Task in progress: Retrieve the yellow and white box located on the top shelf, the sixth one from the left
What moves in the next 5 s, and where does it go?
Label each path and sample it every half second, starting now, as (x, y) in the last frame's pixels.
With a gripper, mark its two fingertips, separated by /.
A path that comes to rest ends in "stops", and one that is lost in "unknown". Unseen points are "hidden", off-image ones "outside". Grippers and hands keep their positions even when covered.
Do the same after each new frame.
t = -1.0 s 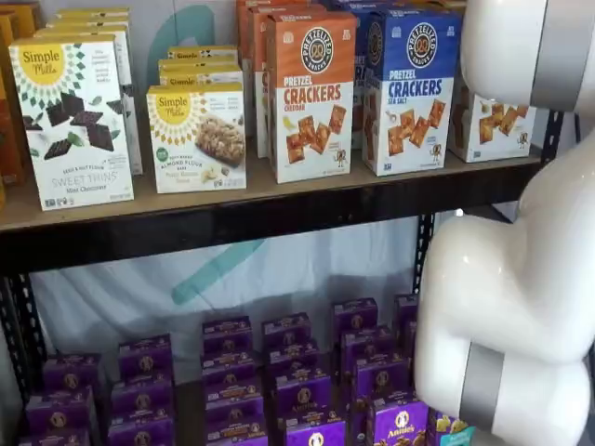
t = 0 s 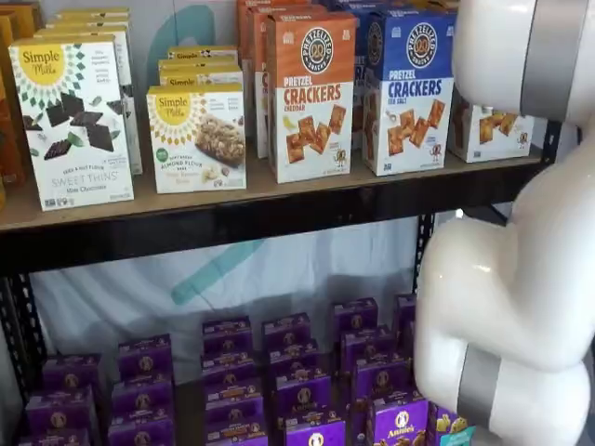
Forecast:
robot gripper: (483, 67)/(564, 62) (483, 56)/(562, 52) (485, 49)/(561, 45) (483, 45)/(559, 41) (481, 42)/(558, 38) (480, 39)/(556, 35) (479, 39)/(555, 35) (478, 39)/(555, 35) (478, 39)/(553, 35) stops

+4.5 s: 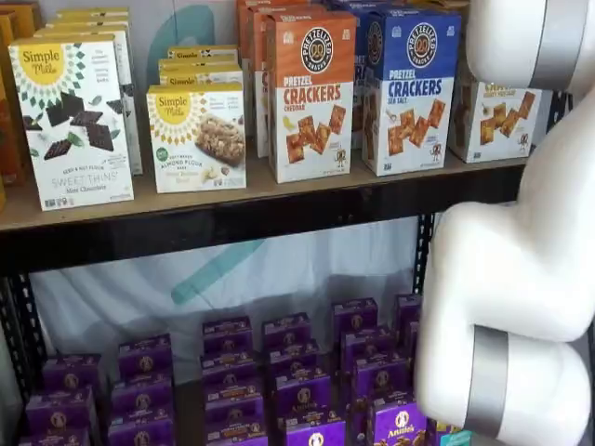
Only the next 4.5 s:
yellow and white pretzel cracker box: (496, 83) (496, 83) (496, 83) (496, 82) (500, 81) (508, 84) (515, 92) (514, 110) (505, 134) (496, 148)
robot gripper: (480, 39)/(550, 35) (480, 39)/(549, 35) (481, 39)/(549, 35) (481, 38)/(549, 34) (484, 37)/(552, 33) (492, 40)/(561, 36) (498, 46)/(571, 43) (498, 60)/(574, 56) (491, 80)/(570, 75) (485, 90)/(565, 85)

